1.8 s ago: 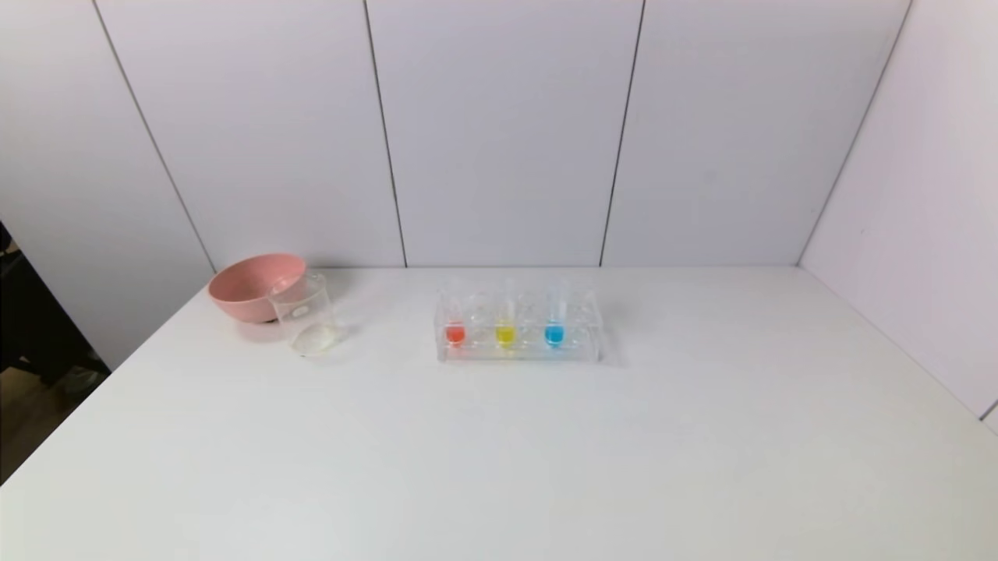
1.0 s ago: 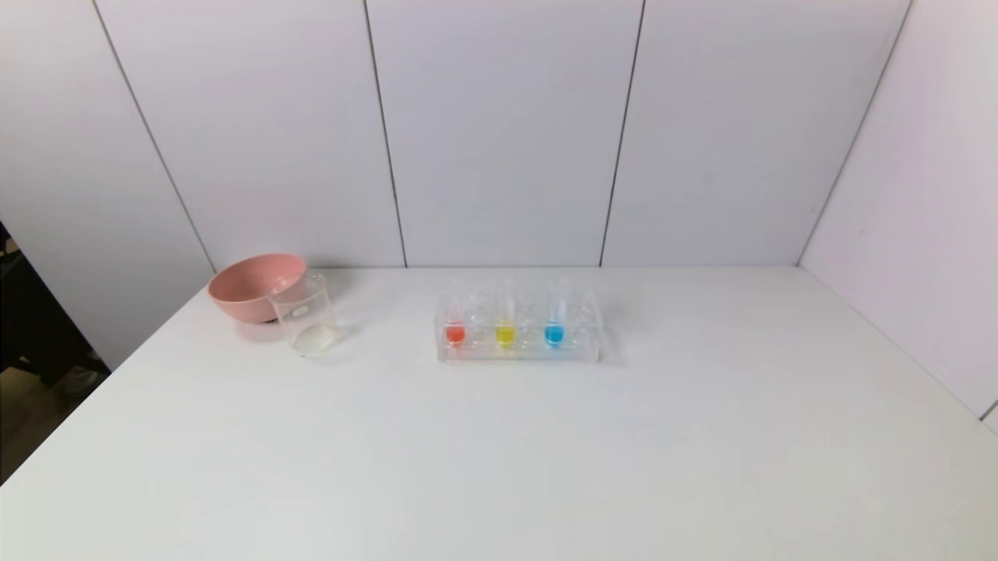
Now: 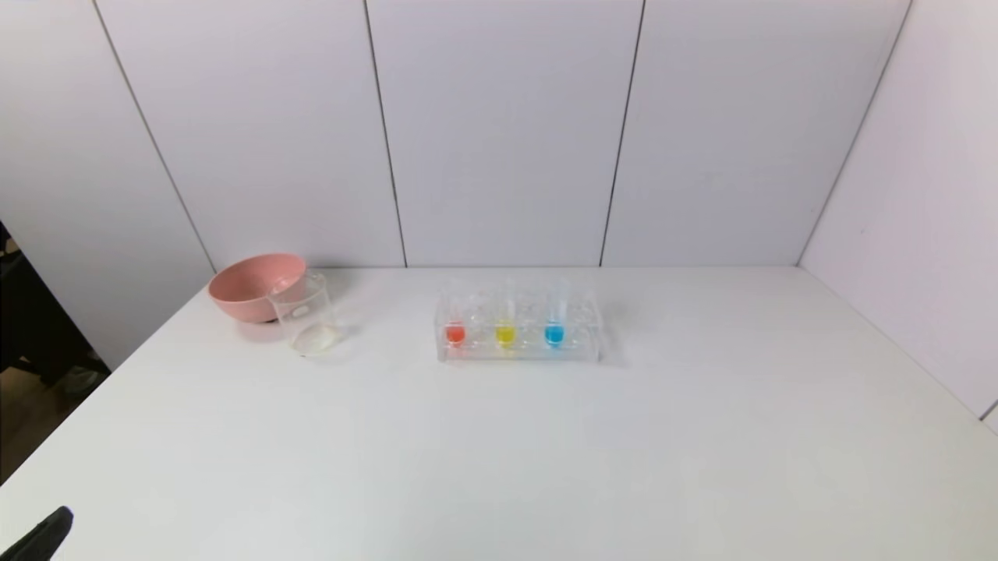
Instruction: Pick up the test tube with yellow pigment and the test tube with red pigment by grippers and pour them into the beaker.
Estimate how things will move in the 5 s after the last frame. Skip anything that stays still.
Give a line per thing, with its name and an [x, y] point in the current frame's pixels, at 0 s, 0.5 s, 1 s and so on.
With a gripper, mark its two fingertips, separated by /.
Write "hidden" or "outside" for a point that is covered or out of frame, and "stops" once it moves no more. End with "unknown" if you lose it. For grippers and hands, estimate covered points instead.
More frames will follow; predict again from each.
test tube with red pigment: [454, 313] [454, 313] [454, 313] [454, 313] hidden hidden hidden hidden hidden hidden [308, 301]
robot's left gripper: outside/[58, 507] [159, 376]/[235, 403] [320, 329]/[394, 344] [392, 314]/[466, 319] [409, 308]/[478, 309] [417, 300]/[484, 302] [433, 300]/[472, 302] [446, 291]/[460, 291] [435, 252]/[451, 253] [413, 251]/[430, 253] [287, 285]/[303, 287]

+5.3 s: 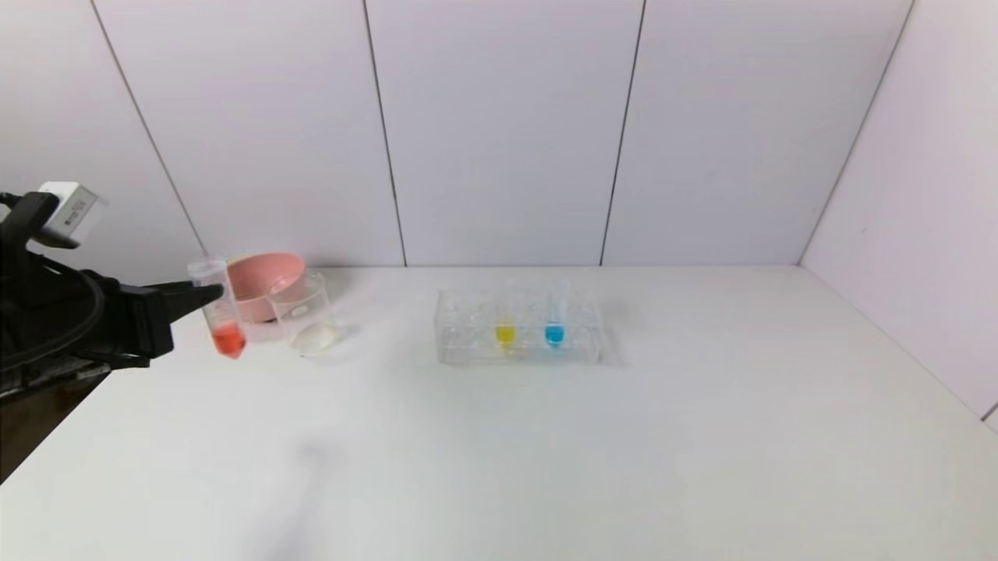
test tube with red pigment: [217, 309] [217, 295] [221, 290] [225, 284] [227, 280] [226, 278] [225, 275] [219, 279] [224, 280] [237, 280] [245, 267]
robot's left gripper: [194, 287]/[210, 288] [195, 270]/[208, 275] [215, 272]/[226, 279] [230, 259]/[240, 268] [220, 251]/[228, 261] [221, 255]/[227, 266] [232, 252]/[236, 265] [234, 259]/[236, 273] [243, 262]/[245, 276] [252, 261]/[253, 275] [261, 257]/[263, 271]

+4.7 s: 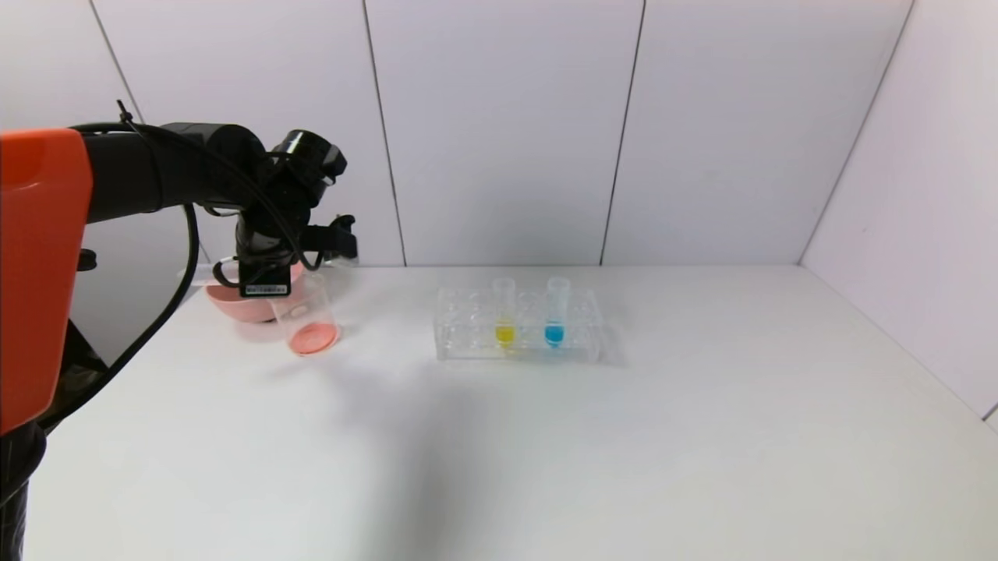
test tube with red pigment: [242, 280] [246, 260] [251, 240] [250, 238] [232, 243] hidden hidden [254, 286] stops
robot's left gripper: [256, 261]/[257, 275] [256, 244]/[261, 258] [250, 215]/[264, 223] [235, 213]/[252, 215] [217, 221]/[234, 220] [225, 237]/[240, 235] [228, 258]/[243, 255] [213, 259]/[260, 251] [191, 242]/[265, 231] [239, 267]/[303, 275] [334, 349]/[397, 388]

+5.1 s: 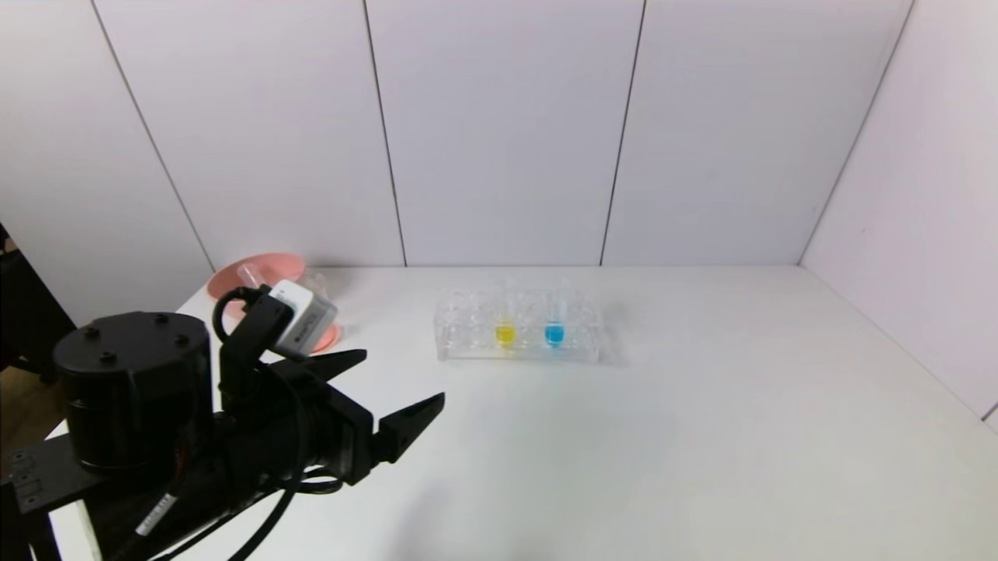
test tube with yellow pigment: [505, 313] [505, 313] hidden hidden hidden hidden hidden hidden hidden hidden [340, 279]
robot's left gripper: [358, 357]/[428, 396] [428, 316]/[511, 328] [466, 318]/[541, 326] [464, 297]/[533, 302] [467, 282]/[533, 284] [470, 288]/[529, 289] [495, 290]/[512, 290] [499, 273]/[514, 273] [498, 230]/[515, 231] [476, 242]/[494, 246] [348, 245]/[364, 250]

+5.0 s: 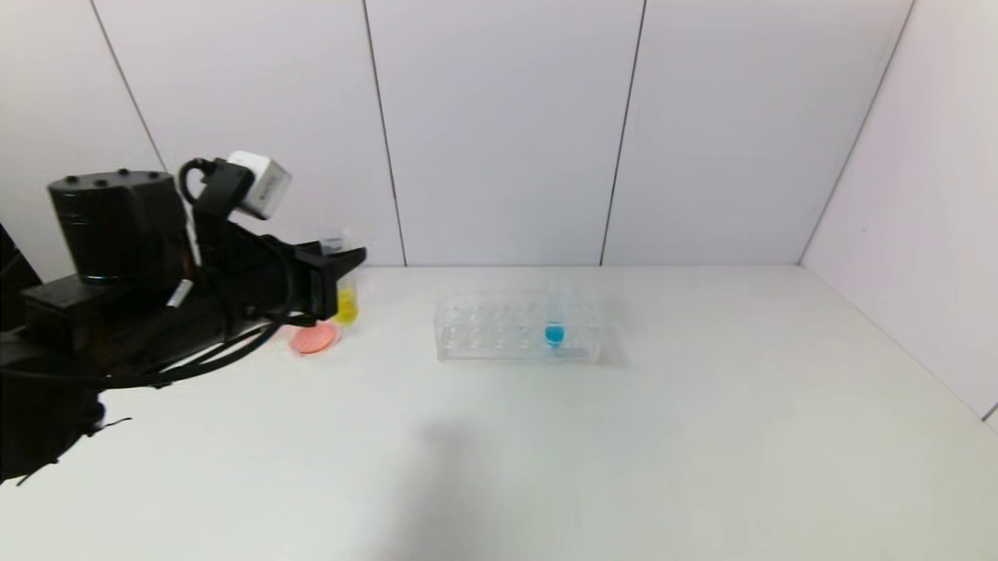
test tube with yellow pigment: [340, 279] [220, 289] [196, 291] [205, 289] [215, 286] [224, 284] [227, 285] stops
robot's left gripper: [348, 245]/[364, 250] [210, 260]/[223, 265] [203, 254]/[215, 260] [222, 263]/[232, 270] [232, 240]/[241, 247] [243, 267]/[249, 276] [259, 270]/[264, 282] [254, 271]/[258, 284] [256, 275]/[259, 289] [259, 279]/[262, 293] [250, 278]/[253, 292]

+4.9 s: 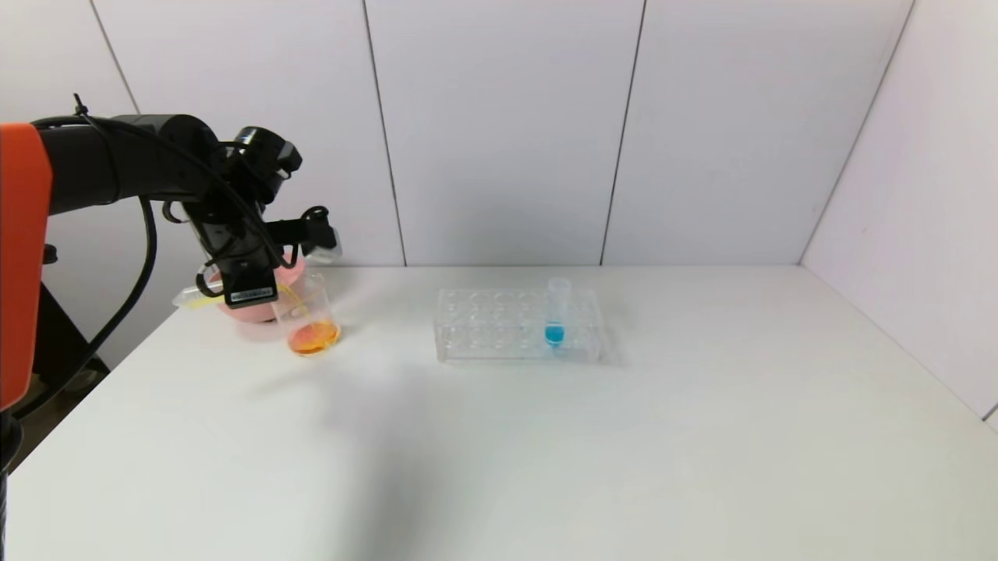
test tube with yellow pigment: [229, 293] [223, 291] [222, 288] [249, 277] [245, 268] [236, 255] [228, 236] [246, 241] [256, 250] [260, 262] [262, 271]
robot's left gripper: [256, 279]/[258, 293] [245, 277]/[247, 291] [242, 276]/[244, 291] [261, 265]/[266, 279] [251, 233]/[265, 239] [226, 230]/[244, 231] [206, 207]/[223, 204] [227, 212]/[241, 209] [243, 223]/[257, 220] [241, 225]/[255, 223] [238, 231]/[253, 229]

